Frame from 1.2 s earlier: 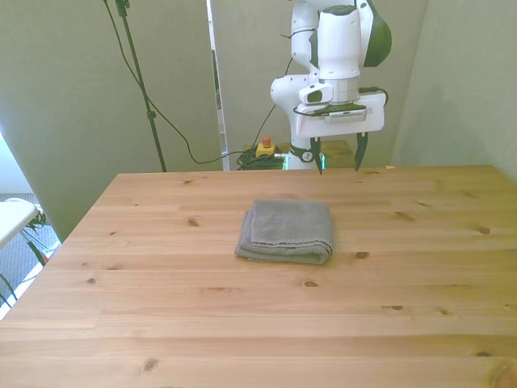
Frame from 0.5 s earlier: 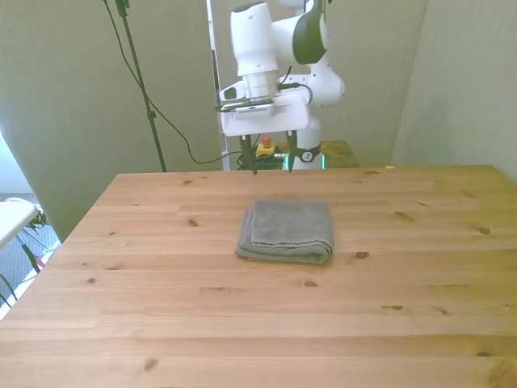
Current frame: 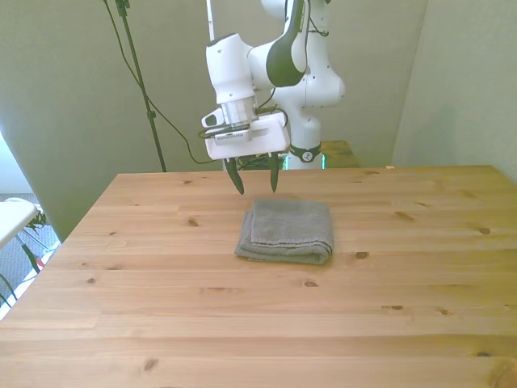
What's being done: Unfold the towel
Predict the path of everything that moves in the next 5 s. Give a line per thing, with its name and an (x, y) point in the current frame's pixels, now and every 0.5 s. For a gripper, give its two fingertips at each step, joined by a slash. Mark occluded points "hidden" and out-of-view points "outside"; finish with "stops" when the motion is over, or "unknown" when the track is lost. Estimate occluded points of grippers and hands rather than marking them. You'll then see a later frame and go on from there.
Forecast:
gray towel: (286, 232) (286, 232) (286, 232) (286, 232) (286, 232) (287, 232) (287, 231) (288, 230) (288, 229) (312, 231) (337, 232)
gripper: (245, 193)/(274, 191) (251, 207)/(280, 204) (253, 201)/(283, 197) (254, 199)/(283, 194) (254, 203)/(284, 198) (259, 203)/(279, 200) (264, 202)/(273, 201) (264, 198)/(265, 198) (294, 184)/(294, 184) (350, 181)/(350, 181) (392, 186)/(392, 186)

